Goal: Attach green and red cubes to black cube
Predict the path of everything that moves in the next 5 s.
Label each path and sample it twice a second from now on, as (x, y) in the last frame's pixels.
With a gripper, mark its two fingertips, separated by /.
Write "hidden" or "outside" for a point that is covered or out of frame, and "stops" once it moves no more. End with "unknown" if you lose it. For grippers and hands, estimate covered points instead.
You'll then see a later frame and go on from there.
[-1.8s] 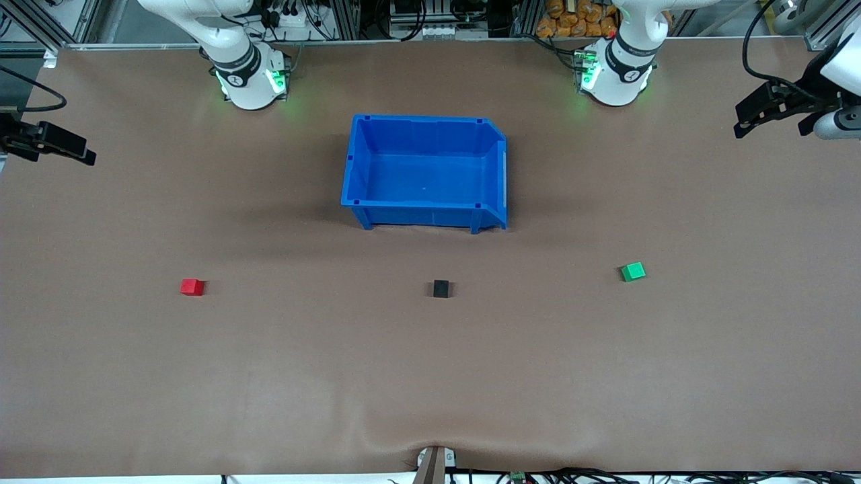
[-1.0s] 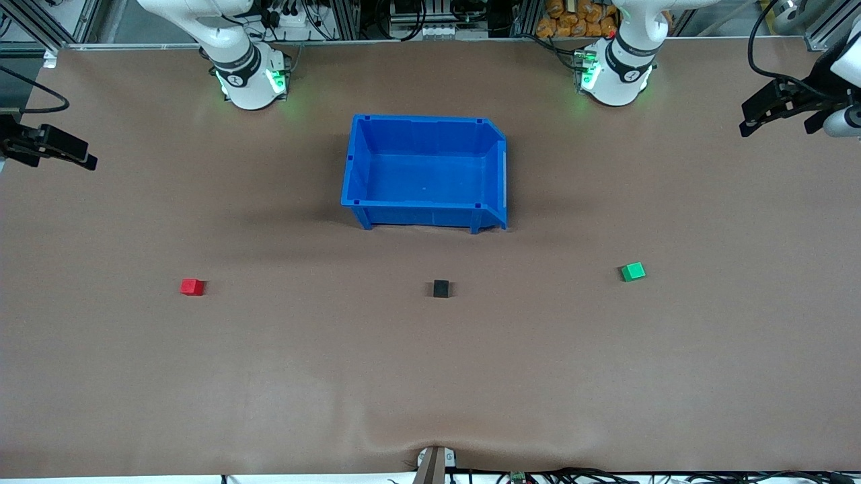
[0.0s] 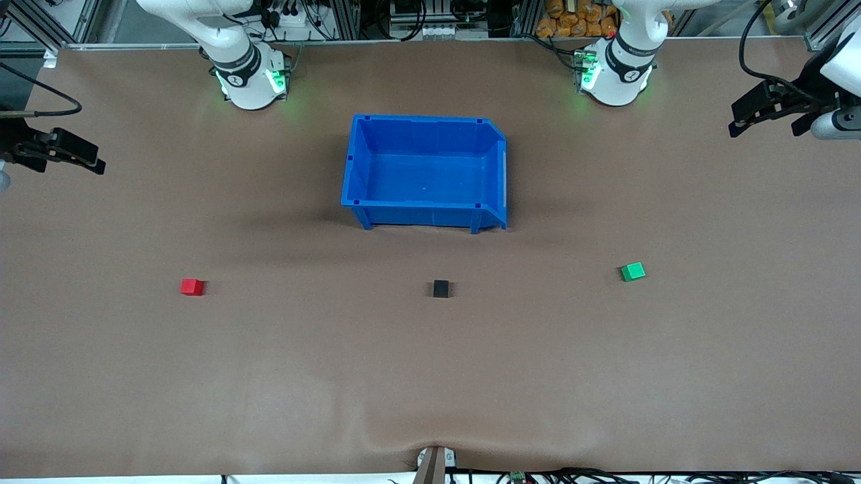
robot's left gripper: (737, 136)/(796, 134) (734, 137)/(794, 134) (724, 142)/(781, 139) (704, 165)/(757, 162) (679, 194)/(726, 191) (657, 222)/(699, 217) (644, 242)/(680, 231) (634, 253)/(668, 240) (631, 266)/(662, 251) (627, 275)/(654, 262) (630, 277)/(655, 267)
robot's right gripper: (47, 167)/(101, 169) (52, 184)/(106, 186) (58, 201)/(111, 202) (62, 212)/(115, 214) (61, 212)/(114, 214) (60, 212)/(113, 214) (63, 211)/(116, 213) (72, 206)/(125, 207) (92, 209)/(142, 209) (126, 229)/(171, 229) (156, 258)/(194, 244)

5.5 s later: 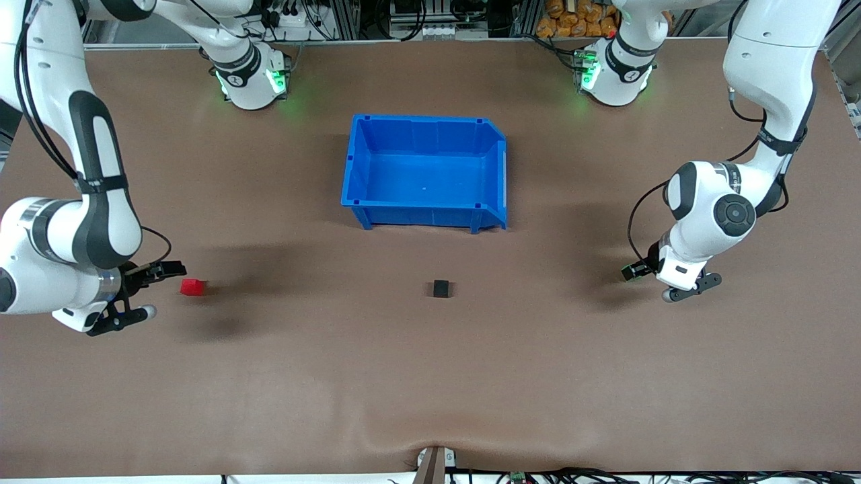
red cube: (192, 286) (192, 286) (192, 286) (192, 286) (191, 287) (178, 297) (189, 309) (218, 308) hidden hidden hidden
green cube: (632, 272) (632, 272) (631, 273) (627, 273) (621, 275) (607, 279) (578, 285) (528, 296) (486, 295) (471, 295) (462, 292)
robot's left gripper: (630, 279)/(651, 270) (630, 281)/(649, 274) (631, 281)/(644, 276) (631, 284)/(643, 277) (622, 284)/(633, 276) (612, 289)/(621, 278) (583, 293)/(588, 279) (532, 307)/(535, 292) (485, 300)/(489, 286) (477, 302)/(480, 288) (468, 298)/(469, 284)
robot's right gripper: (147, 281)/(182, 270) (159, 284)/(194, 283) (169, 286)/(203, 286) (173, 285)/(207, 284) (184, 286)/(198, 284) (166, 298)/(179, 290) (176, 317)/(185, 302) (229, 313)/(233, 298) (268, 308)/(269, 292) stops

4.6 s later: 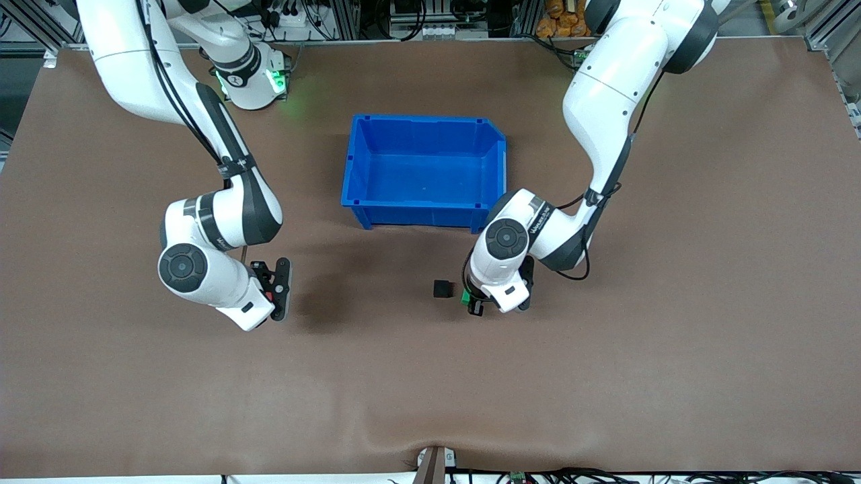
green cube: (470, 296) (460, 290) (450, 287) (439, 285) (430, 284) stops
black cube: (441, 288) (441, 288) (435, 287) (424, 285) (416, 284) stops
robot's left gripper: (475, 302)/(477, 288) (464, 296)/(465, 281) (459, 292)/(458, 277) (441, 287)/(439, 273) (435, 294)/(432, 268) (466, 294)/(473, 256) (513, 290)/(530, 251) (586, 270)/(609, 230) (643, 246)/(675, 210) (693, 238)/(734, 207) (734, 211)/(788, 192)
robot's right gripper: (268, 307)/(270, 291) (275, 305)/(277, 289) (275, 305)/(277, 289) (312, 295)/(313, 279) (349, 284)/(351, 269) (370, 289)/(372, 274) (391, 289)/(393, 275) (392, 294)/(394, 279) (398, 292)/(402, 271) (389, 308)/(396, 273) (269, 325)/(293, 286)

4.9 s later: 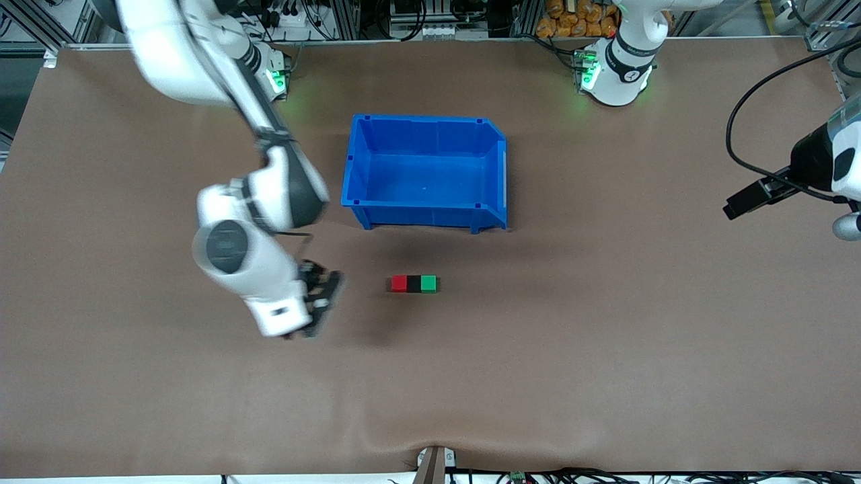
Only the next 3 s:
robot's left gripper: (734, 216)/(785, 194) (723, 174)/(778, 160) (712, 149)/(767, 137) (716, 145)/(773, 137) (723, 139)/(783, 134) stops
robot's right gripper: (301, 325)/(321, 287) (146, 280)/(183, 246) (66, 197)/(117, 179) (54, 160)/(109, 152) (58, 152)/(113, 148) (53, 160)/(106, 157) (48, 159)/(99, 158)

